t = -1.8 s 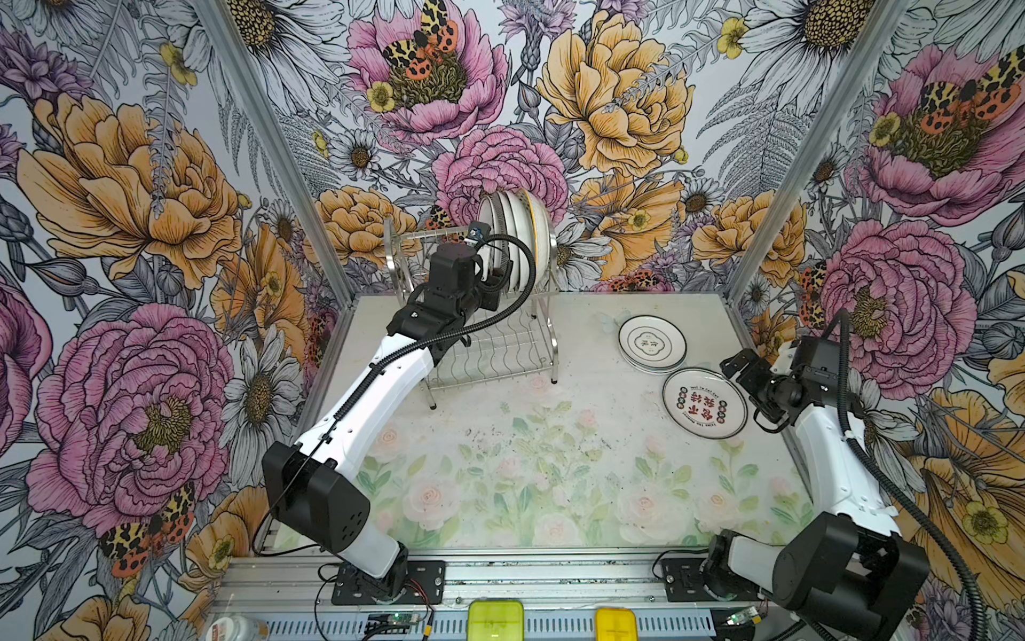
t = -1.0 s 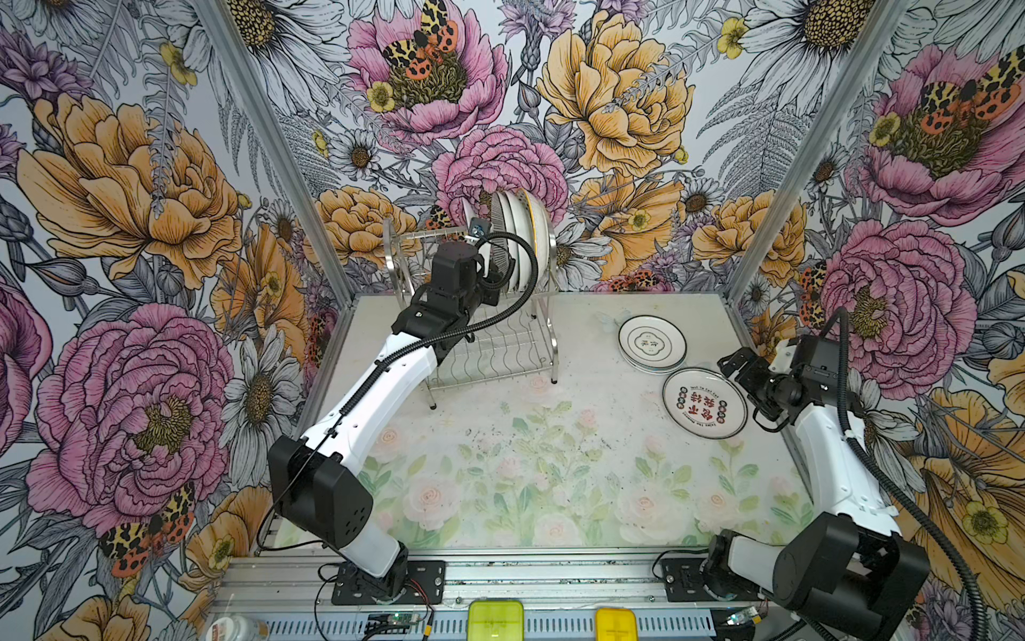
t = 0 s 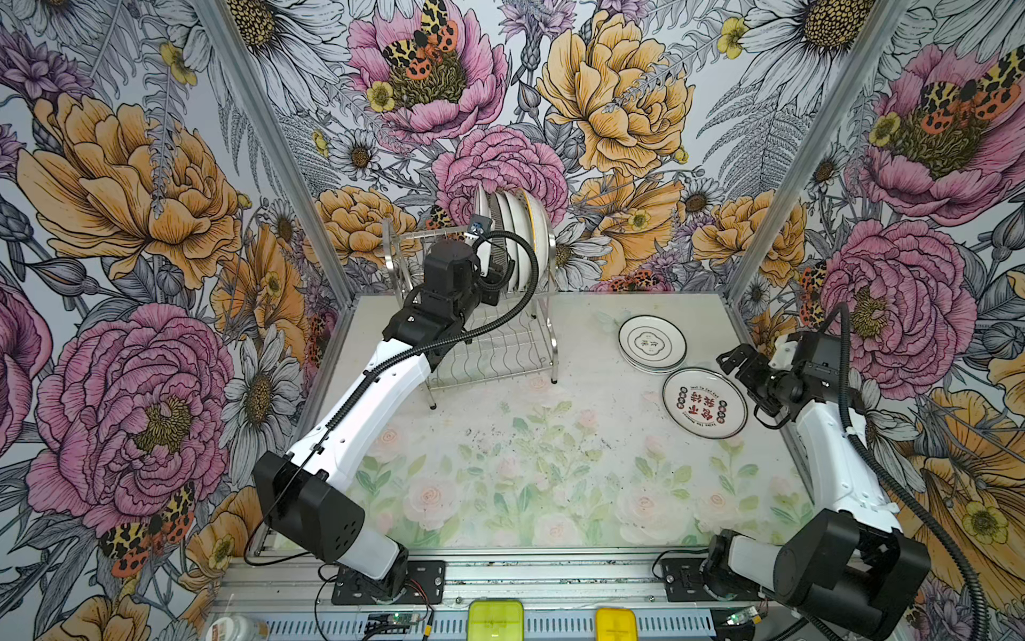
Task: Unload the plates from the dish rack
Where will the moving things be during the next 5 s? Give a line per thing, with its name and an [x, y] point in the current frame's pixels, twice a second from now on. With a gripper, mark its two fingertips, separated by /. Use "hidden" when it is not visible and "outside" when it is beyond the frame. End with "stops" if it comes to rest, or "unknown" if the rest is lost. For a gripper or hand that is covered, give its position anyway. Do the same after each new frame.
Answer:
white plate with red characters: [484, 232] [489, 220] [531, 246] [574, 286] [595, 318] [605, 328] [608, 331] [613, 334] [617, 330] [648, 319] [696, 327]
robot's left gripper: [486, 257]/[490, 258] [494, 248]/[498, 250] [537, 277]/[542, 280] [581, 336]/[584, 340] [599, 361]/[601, 365] [598, 353]/[600, 356] [602, 357]/[604, 360] [608, 362]/[609, 365] [616, 356]/[622, 371] [615, 339]/[633, 373] [565, 305]/[605, 341]
robot's right gripper: [719, 358]/[749, 388] [716, 358]/[746, 387] [720, 329]/[742, 357] [715, 300]/[726, 326] [650, 303]/[662, 324] [630, 320]/[642, 333] [622, 329]/[630, 336] [629, 337]/[634, 341] [638, 334]/[640, 337] [664, 324]/[666, 327] [722, 335]/[724, 339]

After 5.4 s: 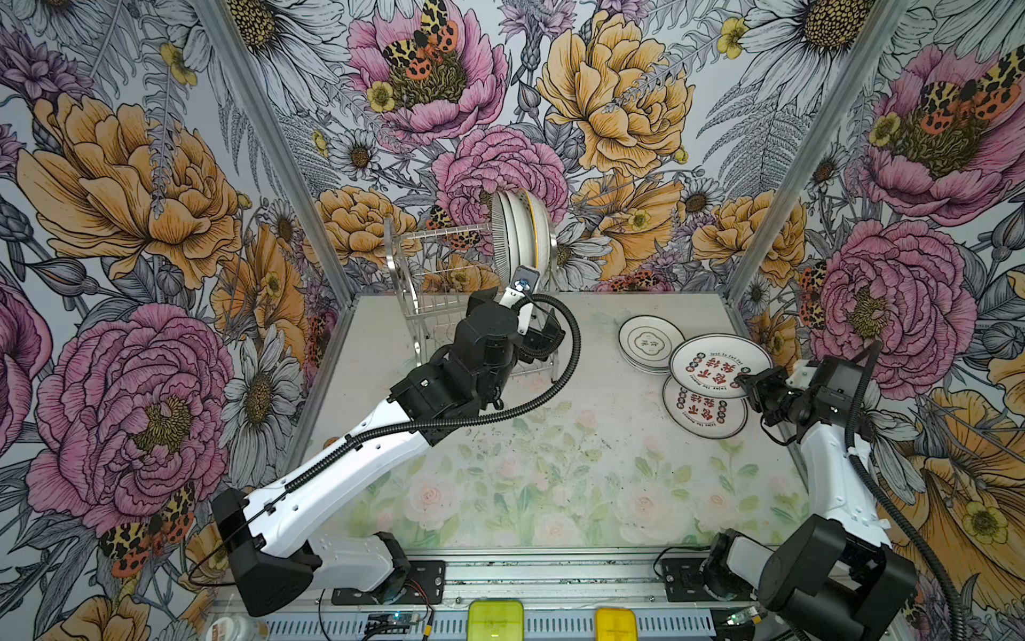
white plate with red characters: [721, 365] [716, 393] [714, 398] [712, 401] stops
robot's left gripper: [500, 291]/[552, 312] [469, 298]/[522, 309] [463, 300]/[516, 310] [465, 302]/[517, 313] [466, 303]/[518, 314] [465, 305]/[516, 316] [461, 306]/[513, 317] [458, 306]/[510, 316] [457, 308]/[508, 318] [459, 298]/[510, 309] [472, 281]/[514, 291]
robot's right gripper: [739, 377]/[741, 381] [735, 404]/[736, 408] [732, 409]/[733, 412] [729, 408]/[731, 412] [722, 412]/[728, 424] [721, 413]/[732, 429] [720, 409]/[737, 430] [721, 411]/[743, 433] [726, 414]/[751, 438] [728, 385]/[760, 418] [726, 370]/[756, 402]

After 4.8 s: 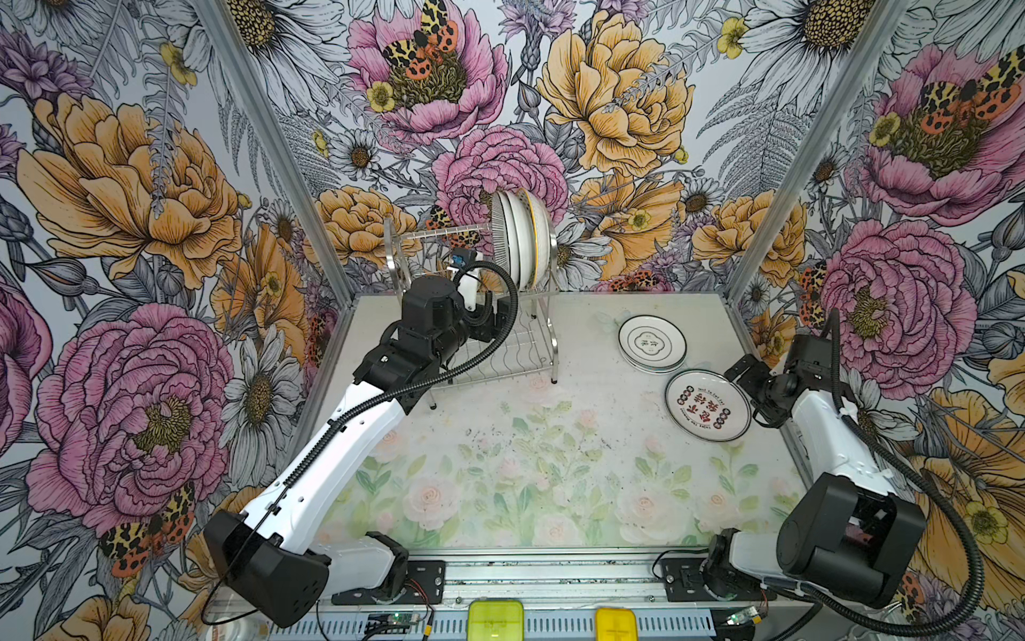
robot's left gripper: [468, 289]/[514, 300] [480, 269]/[515, 277] [486, 265]/[515, 272] [494, 262]/[516, 267] [498, 257]/[518, 262] [505, 254]/[521, 258] stops

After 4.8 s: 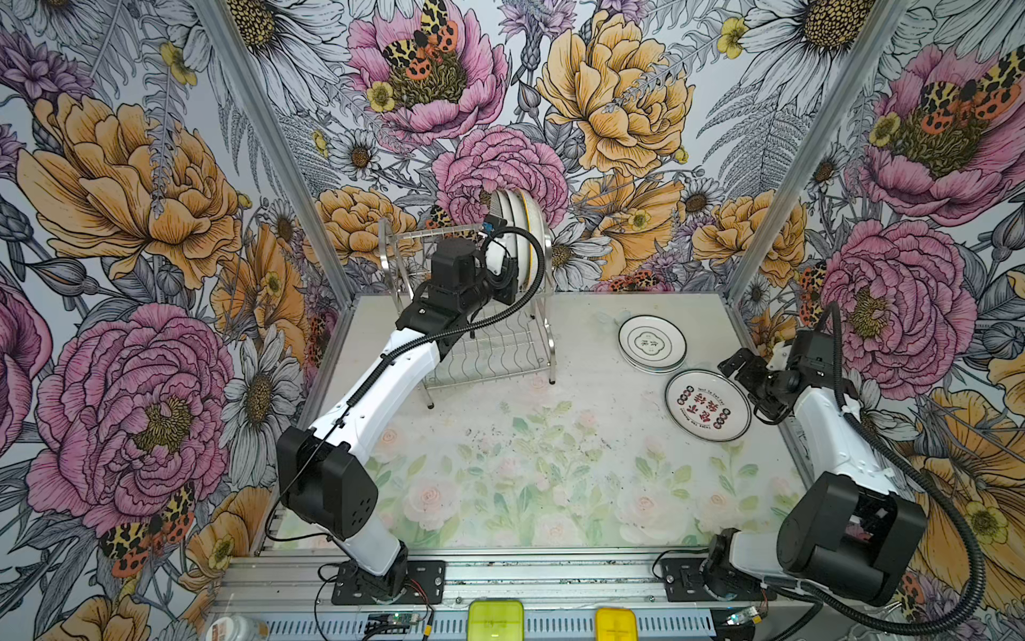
white plate with striped rim: [500, 240] [492, 241] [482, 241] [463, 234] [464, 227] [480, 222] [509, 254] [541, 294] [570, 329] [585, 338] [592, 339]
robot's left gripper: [516, 258]/[520, 260] [508, 260]/[511, 261] [489, 258]/[492, 259] [474, 248]/[477, 249] [468, 241]/[471, 242] [496, 258]/[499, 260] [490, 269]/[494, 272] [544, 337]/[548, 341] [583, 373]/[586, 377] [596, 376]/[597, 380] [599, 374]/[600, 378]
robot's right gripper: [720, 366]/[751, 396] [720, 366]/[751, 395] [721, 365]/[752, 394] [721, 364]/[752, 393] [720, 364]/[751, 392] [723, 356]/[753, 385] [721, 353]/[749, 382] [719, 344]/[741, 376] [713, 316]/[735, 348] [646, 322]/[678, 342] [628, 341]/[648, 350]

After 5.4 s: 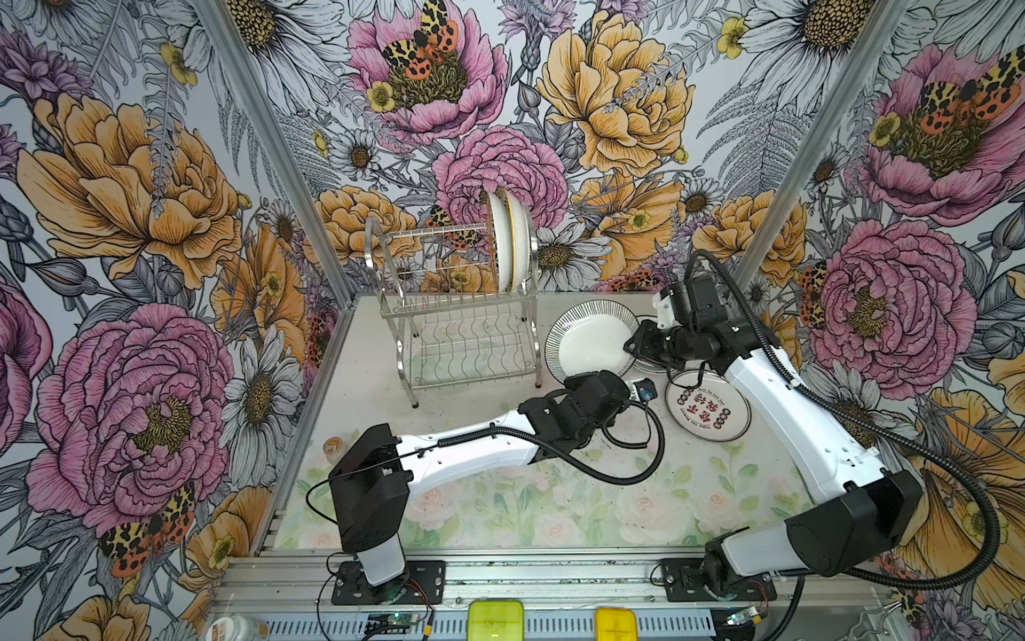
white plate with striped rim: [594, 343] [596, 344] [601, 343] [612, 342] [622, 339] [631, 337] [620, 356] [612, 371] [608, 382] [605, 389] [604, 392]
robot's left gripper: [600, 378]/[601, 382] [605, 379]/[606, 382] [609, 367]/[614, 381] [613, 353]/[628, 383] [619, 340]/[644, 383] [592, 325]/[630, 369] [493, 303]/[546, 324] [438, 311]/[491, 315] [419, 316]/[471, 313] [406, 324]/[453, 315] [415, 326]/[461, 318]
robot's right gripper: [626, 346]/[638, 351] [631, 350]/[634, 351] [638, 350]/[640, 351] [650, 350]/[653, 352] [663, 350]/[666, 352] [665, 349]/[668, 351] [649, 370]/[651, 372] [642, 384]/[644, 386] [639, 396]/[640, 398] [633, 403]/[635, 405] [631, 405]/[633, 408]

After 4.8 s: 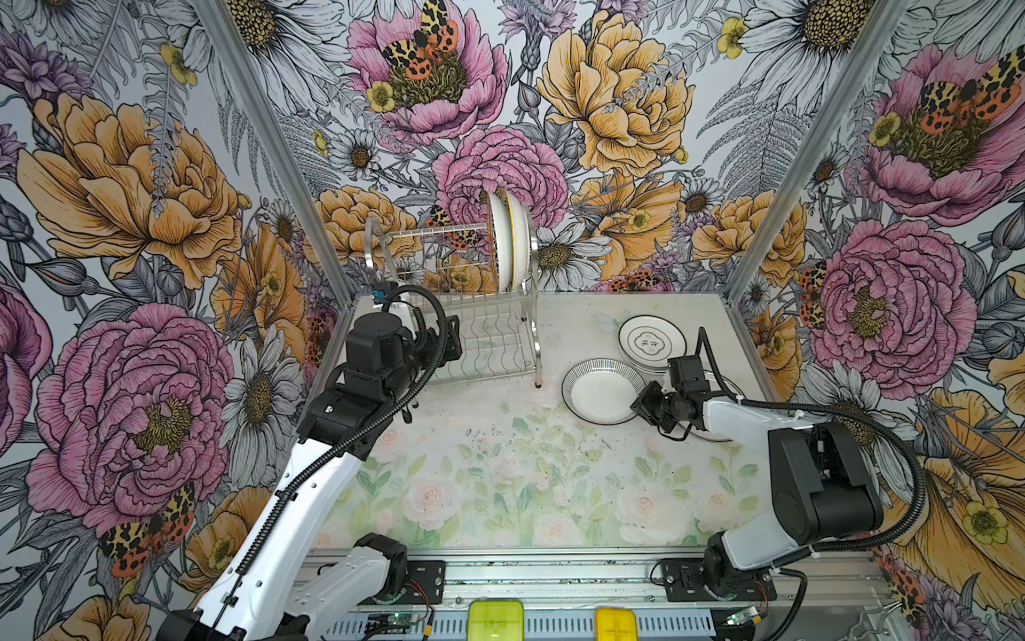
robot's left gripper: [410, 329]/[457, 320] [420, 329]/[466, 321] [406, 331]/[453, 315] [430, 320]/[478, 317] [466, 286]/[509, 289] [474, 261]/[506, 264] [484, 256]/[507, 260] [493, 261]/[510, 265] [503, 262]/[512, 265] stops
robot's right gripper: [632, 406]/[634, 408] [626, 400]/[634, 409] [621, 398]/[639, 419] [624, 405]/[651, 433] [634, 380]/[661, 405] [641, 377]/[668, 403] stops

